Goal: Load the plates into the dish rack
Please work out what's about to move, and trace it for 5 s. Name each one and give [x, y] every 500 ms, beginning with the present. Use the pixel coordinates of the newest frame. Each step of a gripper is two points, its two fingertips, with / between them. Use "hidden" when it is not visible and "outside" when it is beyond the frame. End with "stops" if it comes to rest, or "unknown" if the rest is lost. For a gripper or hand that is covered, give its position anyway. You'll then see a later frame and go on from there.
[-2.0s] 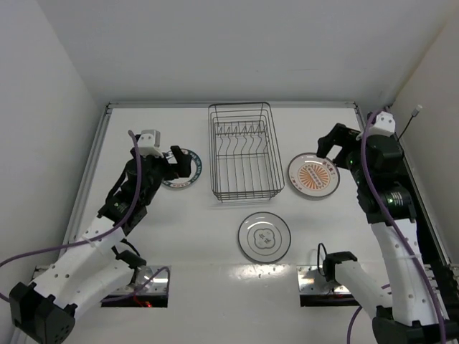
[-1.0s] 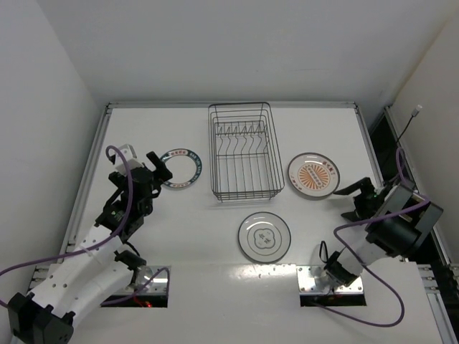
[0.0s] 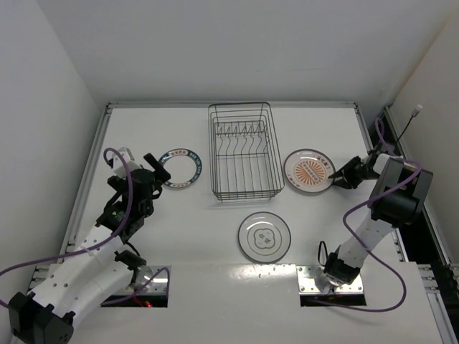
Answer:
orange sunburst plate: [309, 171] [308, 163] [307, 160] [318, 163] [322, 138] [293, 111] [276, 124] [268, 128] [264, 129] stops
robot's left gripper: [137, 178]/[160, 164] [133, 181]/[156, 167] [132, 183]/[155, 168] [132, 183]/[155, 168] [132, 184]/[155, 170] [133, 185]/[155, 170] [136, 187]/[158, 172] [137, 188]/[160, 173] [138, 188]/[160, 174] [140, 187]/[163, 174] [142, 185]/[165, 173]
robot's right gripper: [329, 178]/[332, 182] [327, 176]/[330, 180] [327, 171]/[327, 171] [335, 171]/[335, 171] [342, 145]/[342, 145] [307, 114]/[308, 114] [294, 119]/[294, 119] [275, 117]/[276, 117] [267, 125]/[293, 123] [298, 171]/[325, 173] [284, 223]/[303, 229]

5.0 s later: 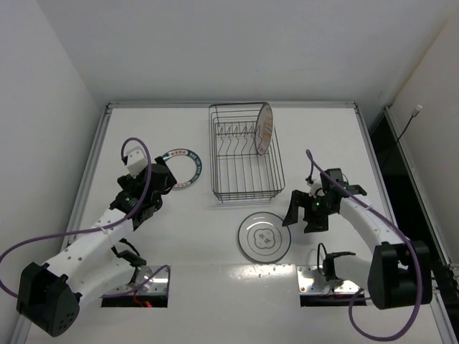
white plate with thin dark rim: [264, 237] [264, 237] [265, 228] [291, 184] [283, 132] [261, 114] [255, 124] [257, 129] stops
robot's left gripper: [142, 185]/[165, 173] [144, 185]/[167, 174] [145, 185]/[168, 173] [143, 183]/[166, 171] [143, 183]/[166, 171] [143, 185]/[166, 173] [144, 187]/[167, 176] [144, 188]/[167, 176] [150, 184]/[173, 172] [156, 194]/[166, 178] [164, 190]/[172, 174]
robot's right gripper: [283, 225]/[302, 231] [278, 241]/[288, 247] [285, 236]/[285, 236] [314, 193]/[314, 193] [298, 127]/[298, 127] [271, 109]/[271, 109] [261, 118]/[261, 118] [256, 137]/[259, 136] [259, 144]/[280, 143] [265, 171]/[284, 169] [265, 176]/[284, 173]

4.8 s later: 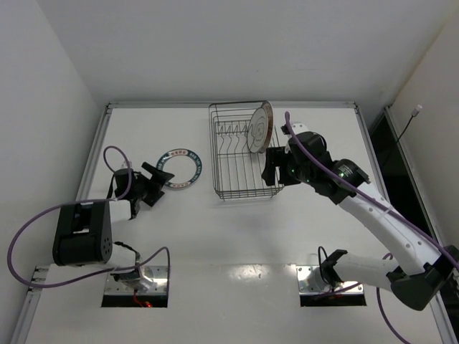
plate with teal lettered rim: [179, 168] [179, 168] [180, 168] [181, 167] [176, 150] [188, 125] [219, 130] [252, 122] [268, 110] [252, 123] [248, 129]
robot's left gripper: [164, 191]/[173, 175] [161, 191]/[169, 175] [165, 186]/[173, 170] [174, 181]/[174, 181] [160, 162]/[160, 162] [172, 139]/[172, 139] [203, 144]/[203, 144] [196, 148]/[206, 140] [142, 148]/[167, 139] [122, 162]/[149, 154] [124, 163]/[150, 155]
robot's right gripper: [263, 175]/[282, 173] [267, 177]/[286, 174] [269, 179]/[289, 176] [270, 180]/[289, 176] [267, 184]/[286, 180] [238, 171]/[254, 166] [235, 152]/[248, 150] [266, 138]/[266, 138] [278, 118]/[278, 118] [263, 127]/[263, 127] [255, 130]/[256, 130]

